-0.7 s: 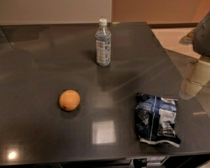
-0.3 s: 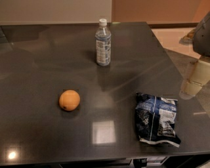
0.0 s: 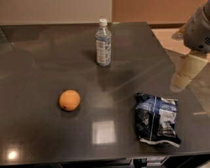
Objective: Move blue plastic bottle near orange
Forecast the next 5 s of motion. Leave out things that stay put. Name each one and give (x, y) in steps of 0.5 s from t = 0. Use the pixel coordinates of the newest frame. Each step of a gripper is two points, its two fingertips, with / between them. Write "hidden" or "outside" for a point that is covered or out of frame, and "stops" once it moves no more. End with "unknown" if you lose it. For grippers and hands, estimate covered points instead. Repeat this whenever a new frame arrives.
clear plastic bottle with blue label: (103, 44) (103, 44) (103, 44) (103, 44) (103, 44) (103, 44) (103, 45) (101, 45) (99, 51) (99, 57) (97, 64)
robot gripper with beige fingers: (175, 89)/(173, 37) (155, 79)/(157, 33) (132, 68)/(139, 29) (113, 59)/(123, 26) (103, 53)/(113, 25) (96, 48)/(105, 26) (97, 45)/(102, 30) (95, 43)/(99, 34) (94, 49)/(97, 39) (94, 57)/(98, 46) (92, 64)/(96, 52)

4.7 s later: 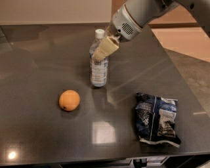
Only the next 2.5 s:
clear plastic bottle with blue label: (99, 60) (96, 65) (93, 71) (91, 75) (90, 76) (89, 78)
robot gripper with beige fingers: (94, 60)/(98, 49) (91, 66)/(95, 53) (88, 71)/(93, 58) (86, 76)/(90, 60) (86, 80)/(89, 58) (85, 83)/(88, 55)

